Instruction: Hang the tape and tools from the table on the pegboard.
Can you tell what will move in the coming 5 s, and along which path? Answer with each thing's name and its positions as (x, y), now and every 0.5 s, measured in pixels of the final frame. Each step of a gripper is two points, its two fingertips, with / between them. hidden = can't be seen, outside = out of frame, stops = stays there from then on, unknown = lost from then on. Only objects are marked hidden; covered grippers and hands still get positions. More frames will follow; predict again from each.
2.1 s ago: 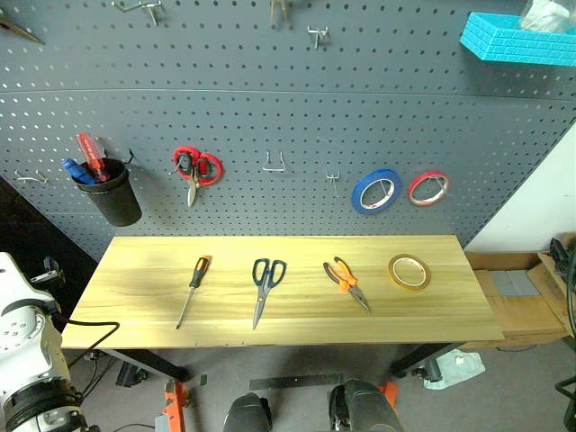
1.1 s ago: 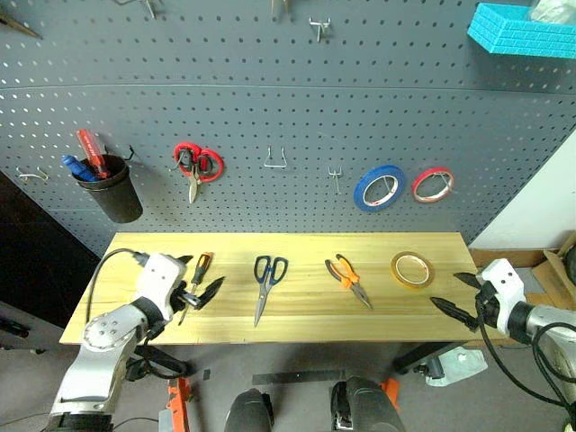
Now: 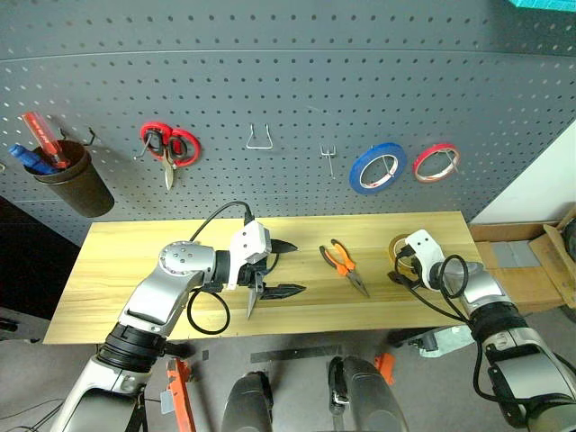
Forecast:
yellow tape roll: (409, 253) (409, 251) (383, 234) (356, 208) (344, 170) (333, 160) (323, 156) stops
orange and black pliers: (345, 266) (343, 264) (345, 258) (347, 254) (345, 253) (343, 251) (342, 251) (343, 251) (342, 251) (324, 242) (284, 197)
blue-handled scissors: (259, 274) (257, 272) (257, 266) (257, 260) (254, 261) stops
orange and black screwdriver: hidden (181, 272) (177, 265) (174, 259) (170, 260) stops
left gripper: (298, 248)/(306, 288) (293, 247)/(302, 287) (274, 236)/(289, 274) (262, 221)/(282, 257) (260, 212)/(281, 245) (253, 207)/(274, 241) (235, 218)/(254, 253) (242, 232)/(257, 271) (245, 234)/(260, 272) (224, 232)/(247, 265) (195, 219)/(230, 246)
right gripper: (407, 256)/(388, 274) (404, 257)/(394, 264) (376, 247)/(369, 255) (345, 228)/(340, 239) (329, 193)/(325, 204) (326, 192)/(318, 208) (341, 231)/(314, 262) (345, 247)/(324, 264) (342, 251)/(329, 259) (323, 242)/(312, 249) (277, 195)/(265, 203)

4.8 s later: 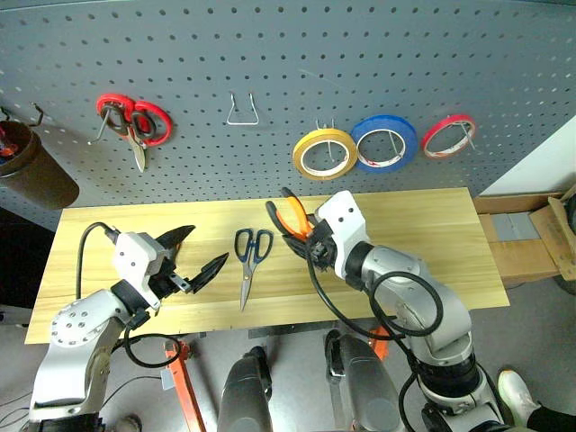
yellow tape roll: (325, 154) (326, 154) (326, 155) hidden (344, 151) (344, 151) (338, 150) hidden (343, 150) stops
orange and black pliers: (300, 229) (262, 148) (223, 68) (208, 45) (213, 57) (239, 77) (251, 87) (264, 91) (263, 90) (257, 90) (256, 91)
blue-handled scissors: (250, 263) (251, 262) (251, 261) (252, 261) (257, 259) (257, 258) (258, 257) (262, 256) (261, 256) stops
orange and black screwdriver: (167, 262) (168, 261) (169, 261) (170, 260) (175, 257) (176, 256) (178, 254) (182, 252) (182, 252) (178, 253) (177, 254)
left gripper: (196, 226)/(229, 253) (194, 209)/(230, 236) (192, 193)/(231, 219) (184, 165)/(228, 188) (186, 166)/(229, 190) (187, 161)/(230, 186) (187, 161)/(229, 184) (182, 185)/(225, 200) (203, 253)/(246, 257) (237, 268)/(274, 274) (245, 264)/(262, 266)
right gripper: (295, 228)/(284, 236) (250, 147)/(238, 154) (205, 66)/(192, 73) (190, 45)/(176, 52) (203, 62)/(190, 69) (235, 88)/(224, 96) (258, 100)/(243, 113) (310, 117)/(278, 156) (346, 194)/(331, 237) (346, 246)/(337, 289) (343, 249)/(336, 294)

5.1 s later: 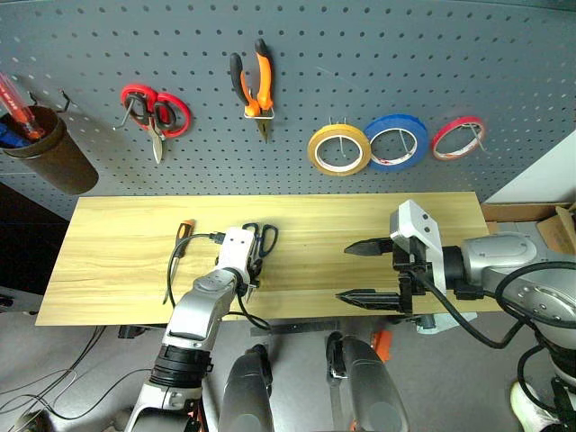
blue-handled scissors: (256, 257) (245, 238) (221, 204) (176, 161) (161, 159) (147, 163) (151, 156) (156, 133) (148, 131) stops
orange and black screwdriver: (177, 254) (177, 254) (177, 254) (177, 254) (178, 253) (178, 253) (177, 254) (178, 253) (178, 254) (173, 253) (136, 242)
left gripper: (247, 264)/(259, 265) (237, 249)/(245, 251) (214, 219)/(223, 221) (173, 182)/(187, 184) (161, 182)/(175, 183) (152, 186)/(165, 186) (145, 200)/(172, 201) (132, 256)/(177, 257) (157, 238)/(189, 241) (171, 240)/(182, 241) (133, 227)/(146, 228)
right gripper: (343, 250)/(336, 295) (338, 228)/(328, 275) (322, 185)/(309, 241) (320, 184)/(308, 240) (317, 178)/(306, 235) (315, 173)/(303, 230) (318, 176)/(305, 230) (326, 197)/(308, 235) (317, 205)/(296, 241) (316, 202)/(296, 239) (313, 196)/(298, 242)

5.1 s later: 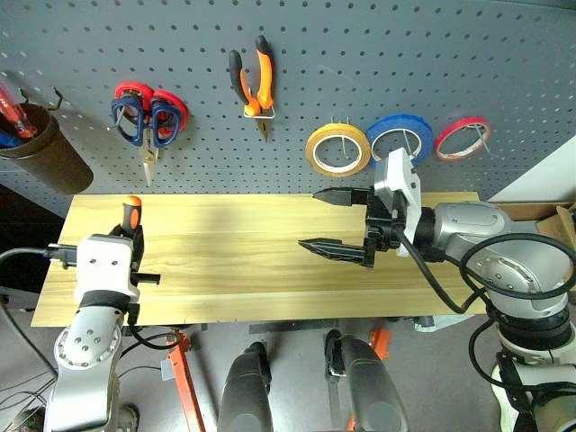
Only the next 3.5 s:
orange and black pliers: (256, 89) (267, 89) (267, 89) (269, 89) (267, 89) (268, 89) (266, 92) (269, 104)
blue-handled scissors: (148, 131) (161, 125) (158, 126) (165, 124) (165, 124) (164, 125) (165, 126) (176, 135)
orange and black screwdriver: (129, 239) (17, 121) hidden hidden (16, 114) (21, 126) (29, 135) (41, 136)
left gripper: (125, 225)/(139, 226) (11, 121)/(31, 117) outside (0, 27)/(3, 20) (0, 54)/(5, 41) outside (211, 146)/(255, 166) (198, 210)/(240, 222)
right gripper: (312, 195)/(298, 242) (306, 179)/(297, 231) (310, 176)/(300, 226) (311, 174)/(300, 223) (311, 172)/(300, 221) (319, 166)/(306, 214) (344, 192)/(331, 239) (370, 223)/(350, 259)

